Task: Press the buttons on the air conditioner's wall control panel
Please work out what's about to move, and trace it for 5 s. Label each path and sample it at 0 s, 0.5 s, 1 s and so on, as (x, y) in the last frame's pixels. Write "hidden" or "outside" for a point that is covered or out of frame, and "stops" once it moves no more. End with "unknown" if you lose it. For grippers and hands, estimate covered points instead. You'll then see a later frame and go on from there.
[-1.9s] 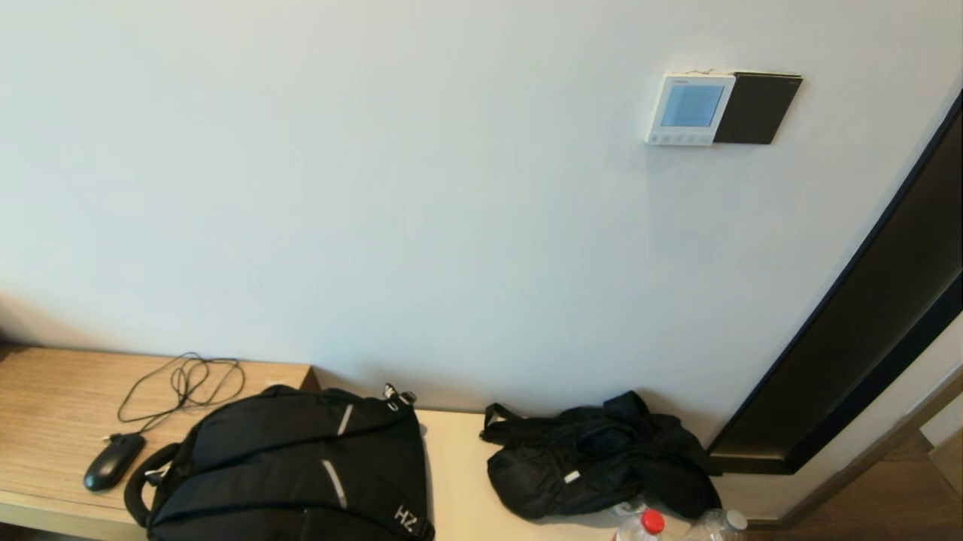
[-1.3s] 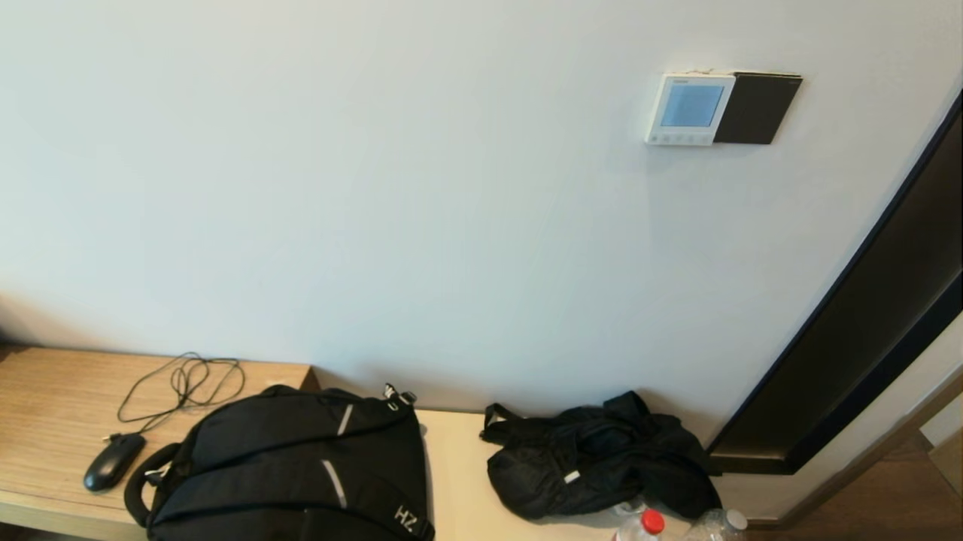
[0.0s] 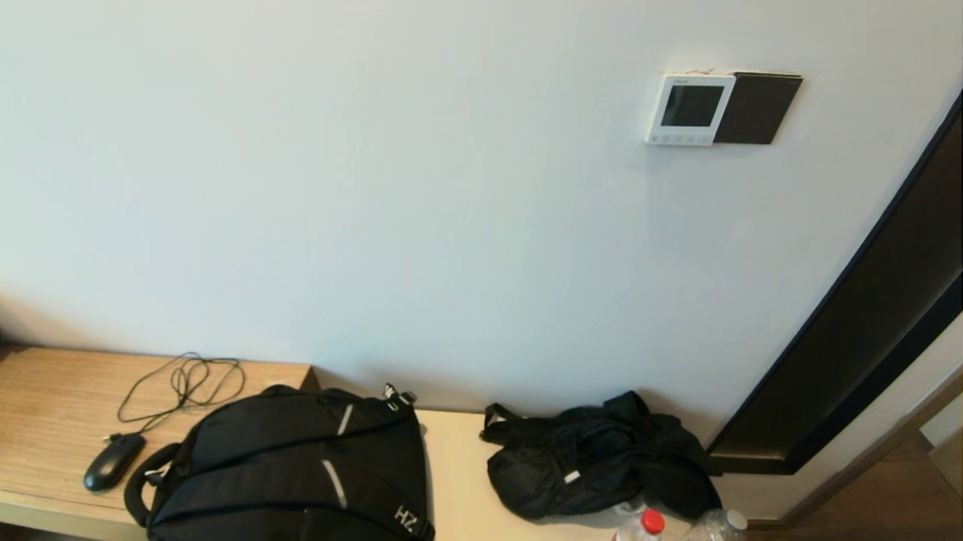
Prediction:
robot's right gripper: outside outside outside outside (954, 199) (886, 138) (816, 117) (781, 120) (765, 126) (747, 120) (739, 119)

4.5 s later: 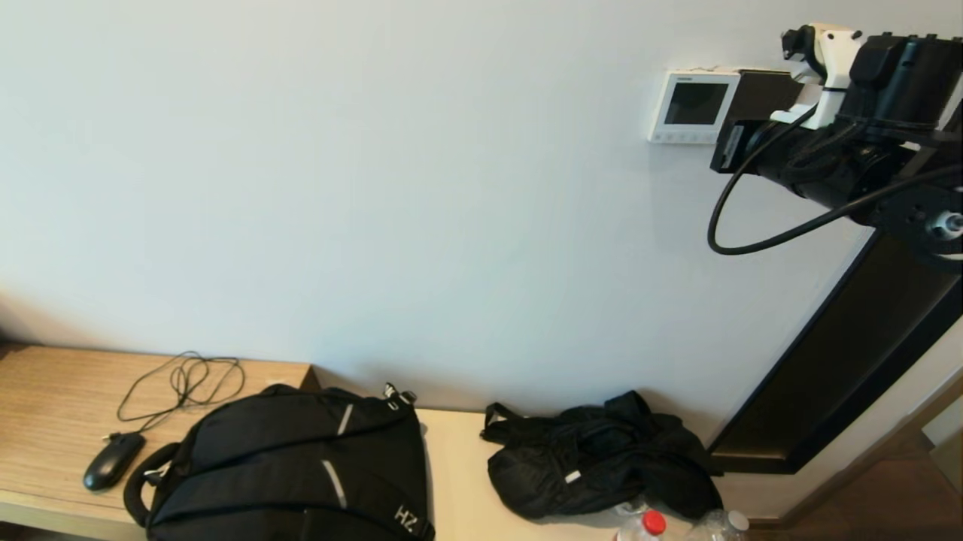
robot's right gripper: (749, 121) (739, 119) (737, 126) (734, 131) (724, 132) (722, 132) (714, 127) (706, 130) stops

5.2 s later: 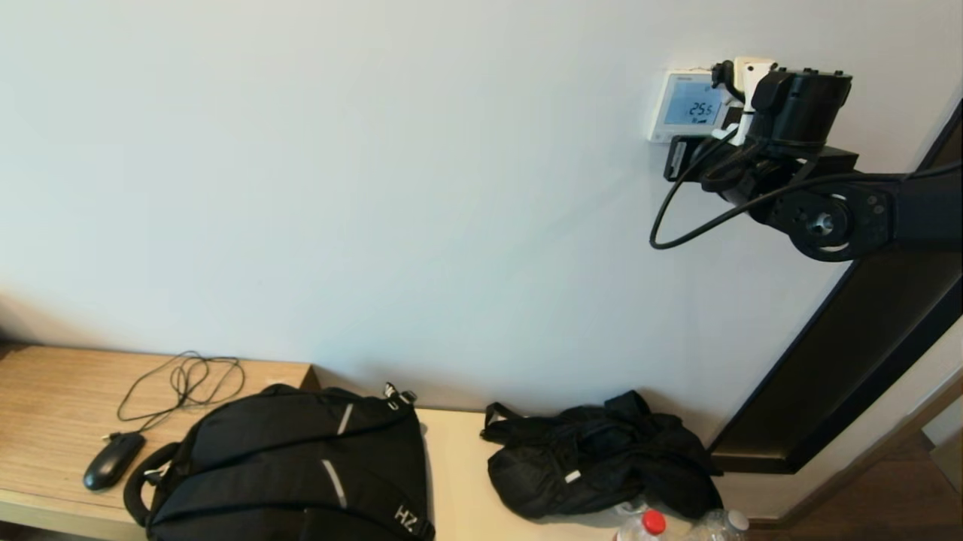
robot's right gripper: (704, 135) (709, 130) (705, 133) (707, 134) (712, 127) (729, 112) (756, 121) (821, 141) (915, 216) outside outside

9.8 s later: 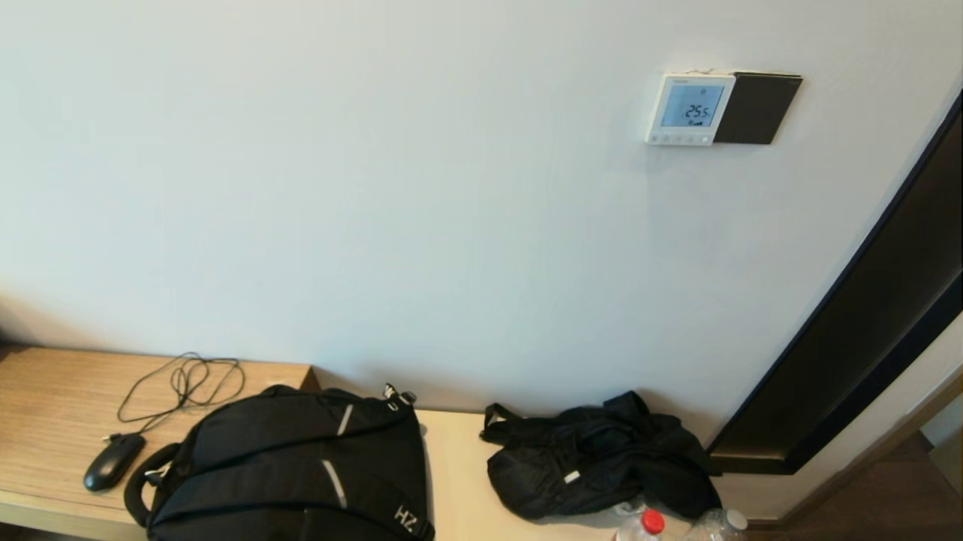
robot's right gripper: outside outside outside outside outside outside outside (898, 140) (799, 136) (765, 126) (743, 127)

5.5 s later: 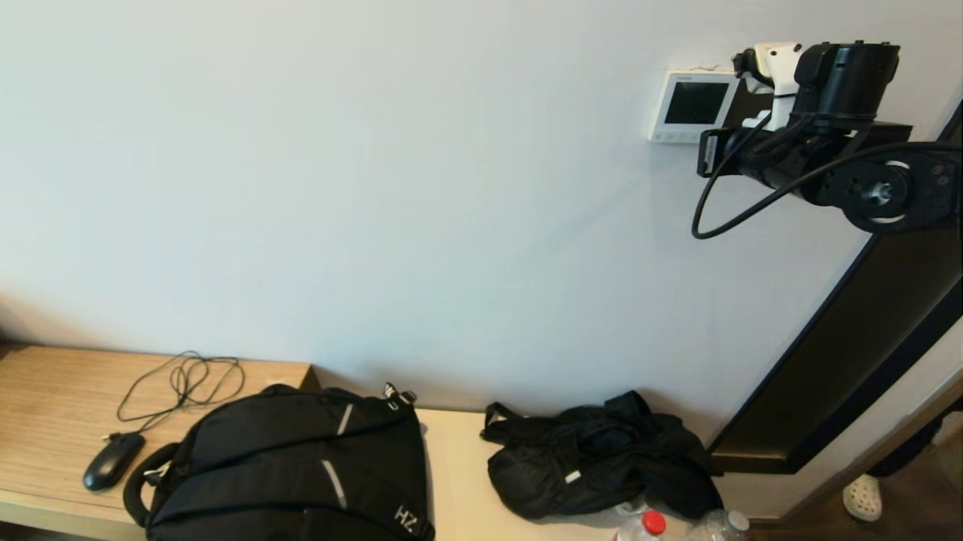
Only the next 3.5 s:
robot's right gripper: (734, 128) (728, 129) (727, 132) (789, 122) (919, 227) outside outside outside

